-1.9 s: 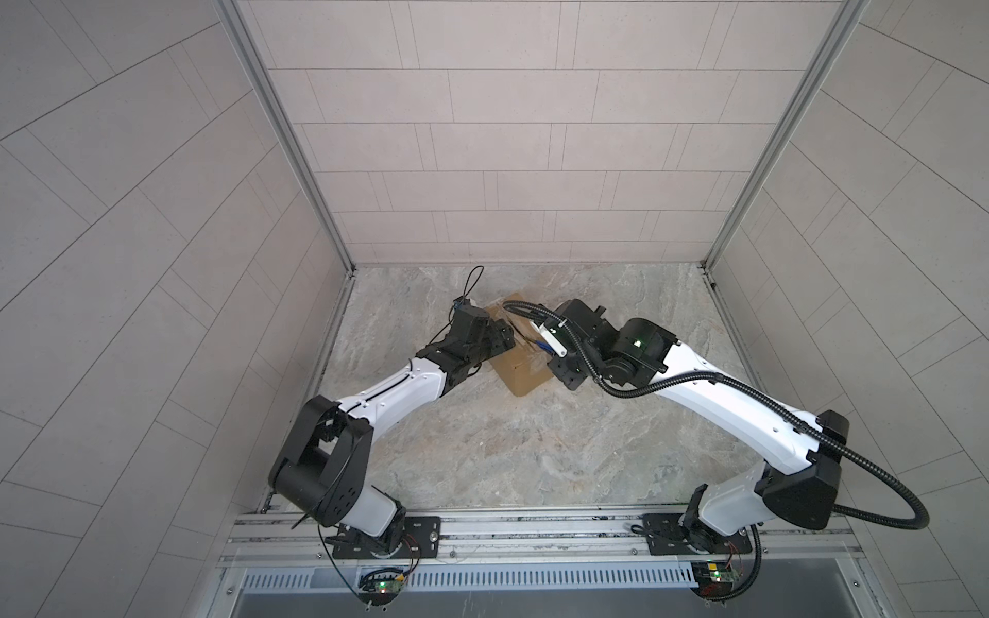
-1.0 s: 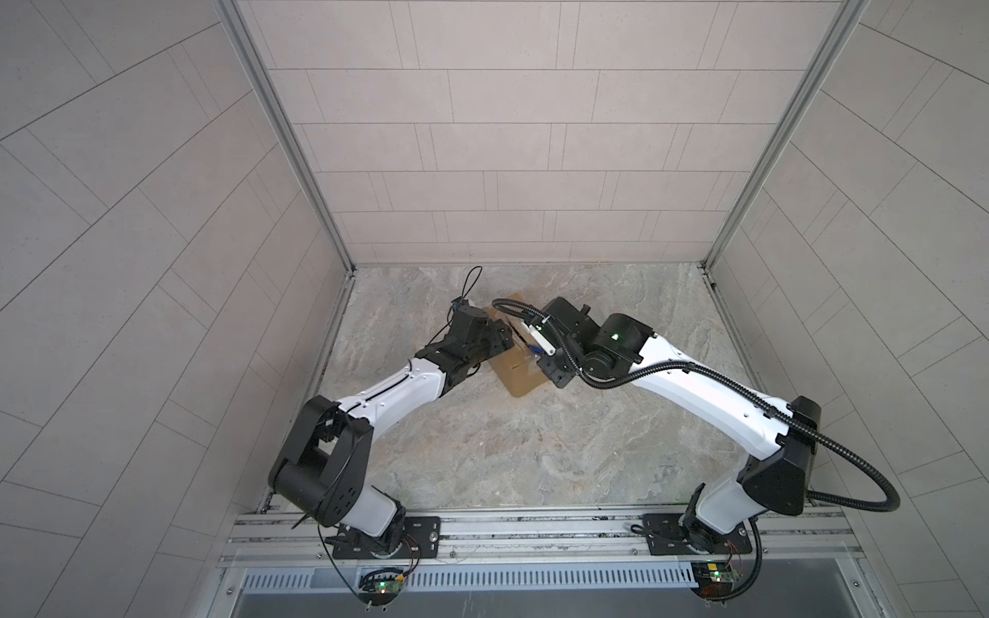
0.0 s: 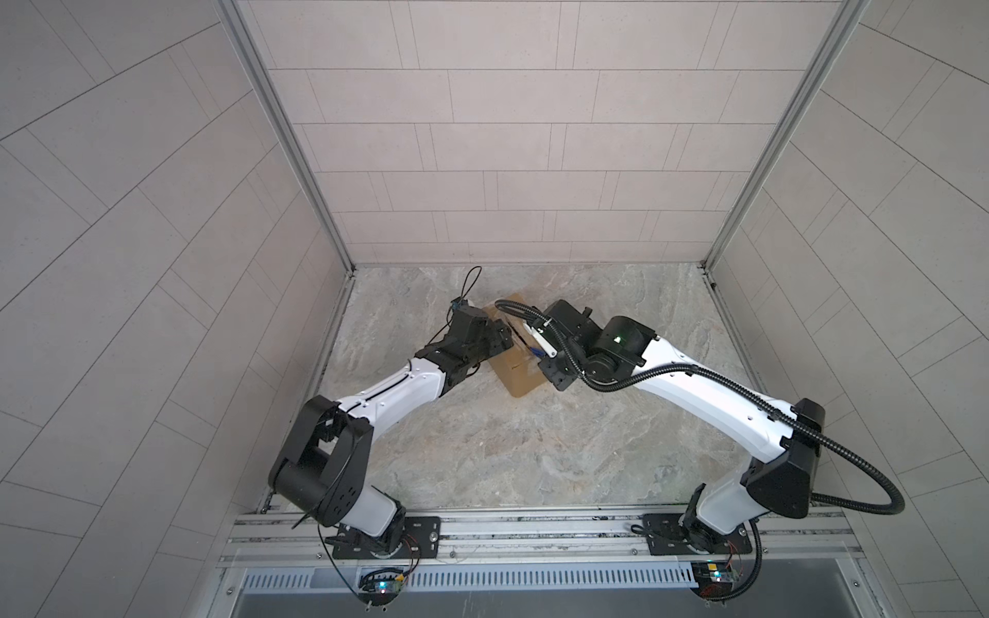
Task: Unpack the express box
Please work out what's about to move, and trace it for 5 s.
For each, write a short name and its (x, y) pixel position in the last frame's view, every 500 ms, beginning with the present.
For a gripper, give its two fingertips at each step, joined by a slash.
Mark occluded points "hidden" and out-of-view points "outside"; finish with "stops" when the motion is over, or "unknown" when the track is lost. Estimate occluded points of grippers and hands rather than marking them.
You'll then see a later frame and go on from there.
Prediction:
blue utility knife: (542, 357) (552, 361) (557, 363) (550, 360) (552, 355) (550, 351) (560, 356) (573, 363) (583, 355) (589, 355) (573, 369)
right gripper: (541, 363)/(549, 357) (552, 367)/(560, 361) (558, 369)/(566, 363) (550, 368)/(558, 362) (556, 366)/(564, 360) (553, 364)/(561, 358) (564, 368)/(572, 362) (579, 374)/(587, 368) (584, 368)/(593, 363) (595, 369)/(603, 363) (587, 386)/(595, 377)

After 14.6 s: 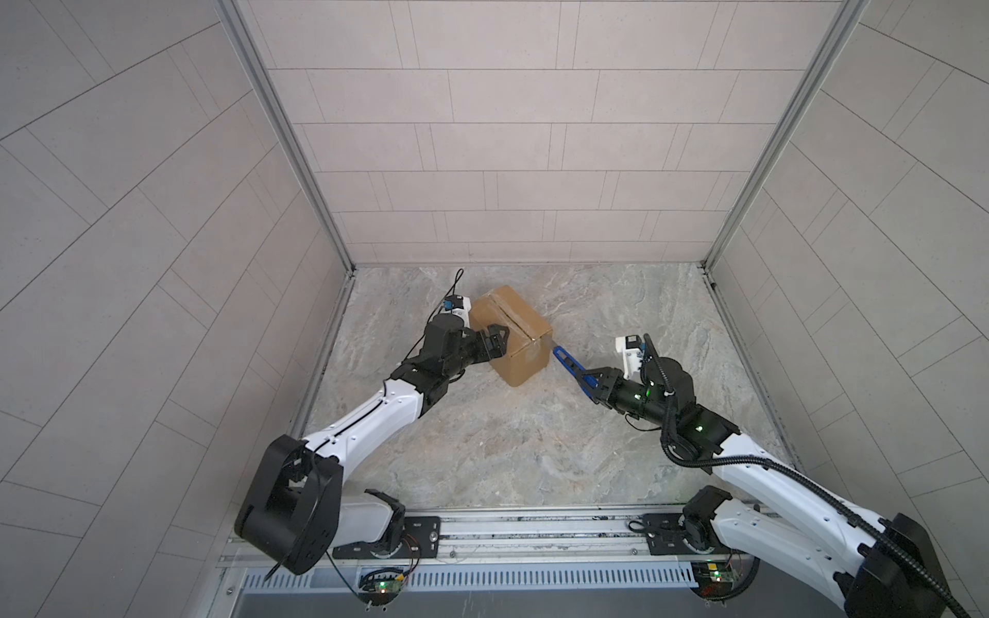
blue utility knife: (573, 368) (570, 367) (567, 366) (565, 365) (564, 363) (563, 364) (560, 365) (557, 365) stops
right gripper: (583, 383)/(590, 372) (579, 383)/(587, 372) (576, 382)/(584, 371) (574, 380)/(582, 369) (573, 379)/(581, 368) (572, 379)/(580, 368) (569, 380)/(577, 369) (566, 380)/(574, 369) stops

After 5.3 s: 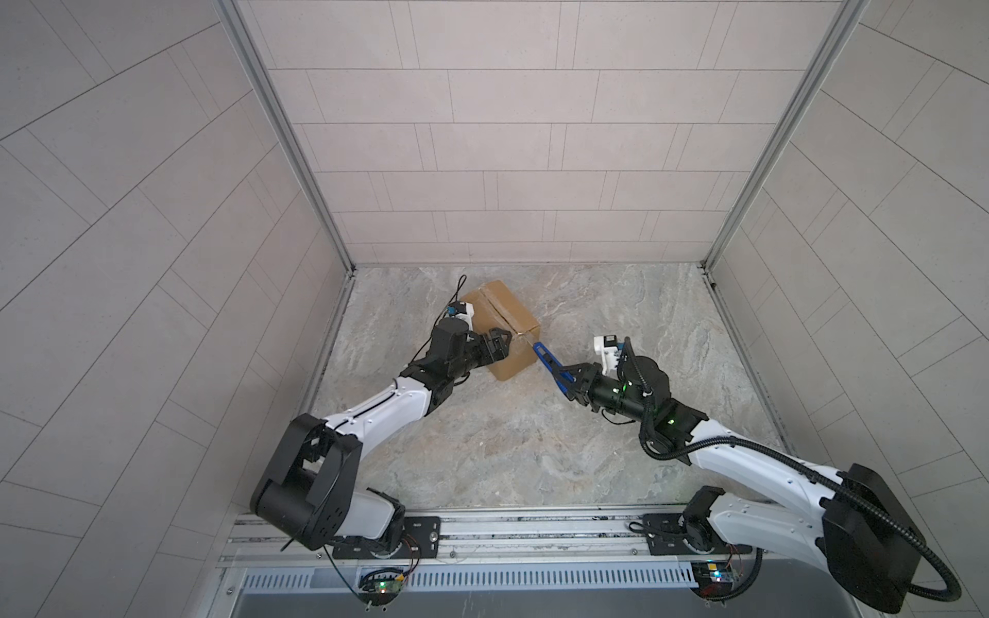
left gripper: (508, 354)/(512, 332) (508, 354)/(512, 332) (508, 354)/(511, 332) (508, 354)/(510, 332) (504, 349)/(504, 327) (499, 344)/(498, 321) stops

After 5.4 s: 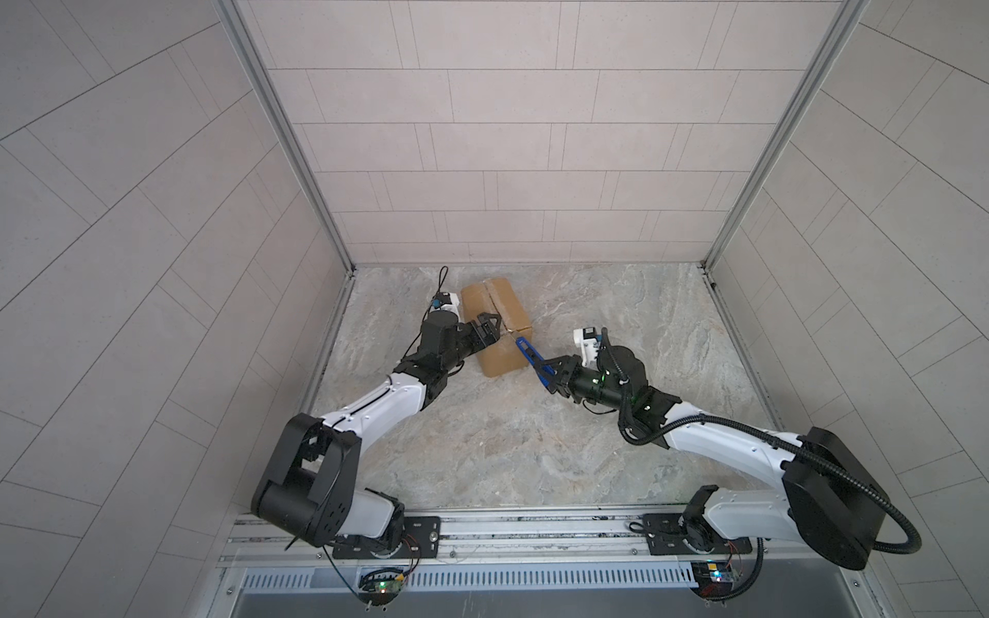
blue utility knife: (535, 360) (534, 358) (531, 359) (528, 360) (538, 363) (554, 366) (571, 369) (581, 364) (566, 358) (559, 360) (575, 331)
left gripper: (501, 337)/(498, 315) (501, 336)/(500, 314) (502, 336)/(502, 315) (504, 339)/(506, 317) (506, 341)/(507, 320) (507, 344)/(508, 322) (497, 331)/(497, 309) (487, 318)/(484, 295) (495, 318)/(494, 297) (498, 314)/(497, 293) (482, 324)/(482, 300)
right gripper: (542, 374)/(550, 363) (541, 372)/(549, 361) (539, 373)/(546, 362) (535, 374)/(543, 363) (545, 376)/(554, 366) (560, 380)/(569, 370) (577, 384)/(587, 374) (587, 379)/(596, 368) (574, 372)/(583, 361) (569, 374)/(577, 365) (579, 343)/(589, 334)

